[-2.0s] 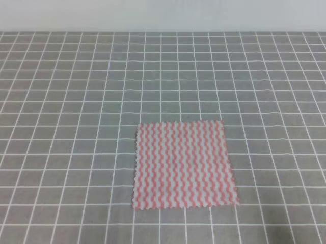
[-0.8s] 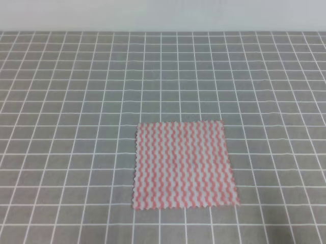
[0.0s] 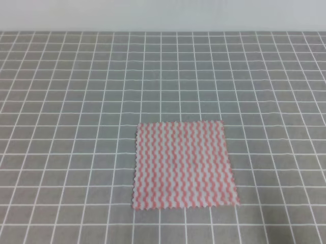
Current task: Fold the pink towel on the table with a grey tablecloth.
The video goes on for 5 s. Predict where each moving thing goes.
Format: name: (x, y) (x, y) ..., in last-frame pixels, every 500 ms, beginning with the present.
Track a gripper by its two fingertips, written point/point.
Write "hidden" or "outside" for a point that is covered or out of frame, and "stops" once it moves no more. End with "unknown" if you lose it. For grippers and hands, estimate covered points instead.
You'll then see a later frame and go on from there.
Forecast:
right gripper: outside outside outside (237, 172)/(237, 181) (236, 176)/(235, 186) (237, 178)/(232, 194) (234, 176)/(228, 197) (231, 176)/(226, 198) (230, 176)/(225, 198) (228, 174)/(222, 197) (225, 175)/(224, 200)

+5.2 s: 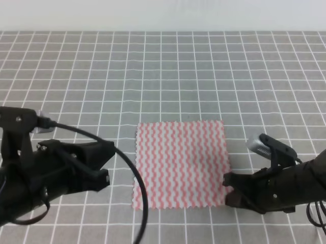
pink and white zigzag towel: (183, 165) (177, 160) (177, 159) (177, 157) (177, 157) (177, 156) stops
left gripper: (115, 147)/(109, 179) (137, 164)/(118, 216) (144, 173)/(143, 215) (146, 179)/(155, 213) (143, 180)/(151, 211) (143, 182)/(149, 214) (143, 184)/(148, 216) (143, 184)/(147, 211) (143, 183)/(146, 205) (143, 183)/(146, 199) (143, 184)/(146, 199)
right gripper: (224, 177)/(226, 203) (219, 142)/(219, 161) (215, 133)/(216, 151) (213, 127)/(214, 146) (213, 125)/(214, 145) (213, 123)/(214, 142) (213, 123)/(214, 141) stops

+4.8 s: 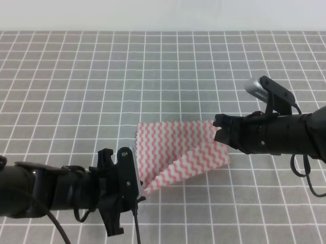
pink and white zigzag towel: (178, 154) (178, 154) (178, 154) (182, 145) (182, 145) (183, 144) (183, 143) stops
left gripper: (143, 182)/(146, 198) (144, 186)/(147, 200) (143, 192)/(145, 196) (144, 143)/(145, 149) (144, 140)/(145, 146) (145, 137)/(147, 142) (144, 136)/(146, 141) (143, 135)/(145, 139) (143, 134)/(145, 138) stops
right gripper: (214, 120)/(214, 139) (213, 121)/(214, 140) (213, 121)/(213, 140) (215, 118)/(217, 135) (212, 115)/(215, 131) (215, 112)/(219, 130) (214, 112)/(218, 130) (212, 112)/(216, 130) stops

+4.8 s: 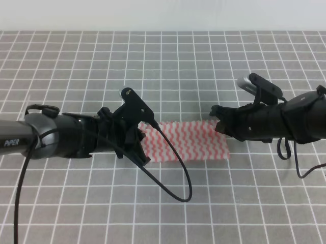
left gripper: (144, 132)/(145, 136) (144, 132)/(145, 136) (146, 131)/(147, 136) (147, 122)/(147, 134) (154, 120)/(156, 138) (159, 129)/(164, 148) (154, 130)/(160, 149) (153, 130)/(159, 148) (152, 132)/(156, 147) (150, 135)/(152, 146) (149, 137)/(149, 145)
right gripper: (210, 112)/(215, 130) (210, 112)/(215, 130) (210, 112)/(215, 130) (210, 112)/(215, 130) (210, 112)/(215, 130) (215, 105)/(218, 120) (206, 99)/(210, 114) (208, 105)/(214, 121) (212, 110)/(219, 126) (215, 113)/(222, 131) (220, 112)/(224, 130)

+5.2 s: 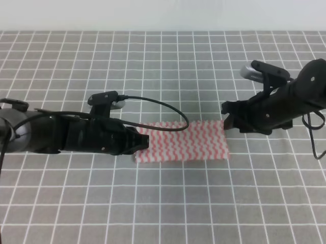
pink and white zigzag towel: (182, 141) (182, 141) (181, 141) (181, 141) (181, 141) (178, 140) (171, 140) (168, 140) (166, 140) (163, 141) (161, 142)
left gripper: (149, 137)/(148, 145) (149, 137)/(149, 145) (149, 137)/(149, 145) (149, 137)/(149, 145) (149, 137)/(149, 145) (150, 136)/(149, 145) (150, 136)/(150, 144) (144, 129)/(144, 137) (141, 132)/(141, 140) (142, 137)/(143, 145) (141, 136)/(141, 145)
right gripper: (222, 109)/(224, 128) (214, 117)/(217, 138) (211, 115)/(212, 136) (211, 116)/(214, 138) (209, 113)/(214, 135) (200, 104)/(204, 126) (182, 103)/(186, 126) (175, 103)/(178, 126) (170, 104)/(174, 127) (159, 108)/(163, 130) (150, 111)/(154, 132)

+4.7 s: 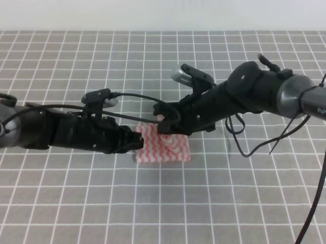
left gripper: (143, 137)/(143, 145) (140, 136)/(140, 145) (129, 129)/(129, 138) (125, 127)/(125, 134) (127, 126)/(127, 134) (134, 131)/(135, 140) (143, 138)/(143, 147) (150, 137)/(150, 147) (150, 116)/(149, 123) (140, 124)/(138, 136) (97, 133)/(94, 168)
right gripper: (154, 110)/(158, 131) (147, 112)/(152, 132) (143, 114)/(148, 135) (142, 113)/(147, 133) (142, 112)/(143, 133) (149, 113)/(151, 134) (158, 114)/(163, 135) (165, 114)/(173, 135) (166, 110)/(174, 130) (173, 111)/(180, 130) (209, 118)/(214, 133)

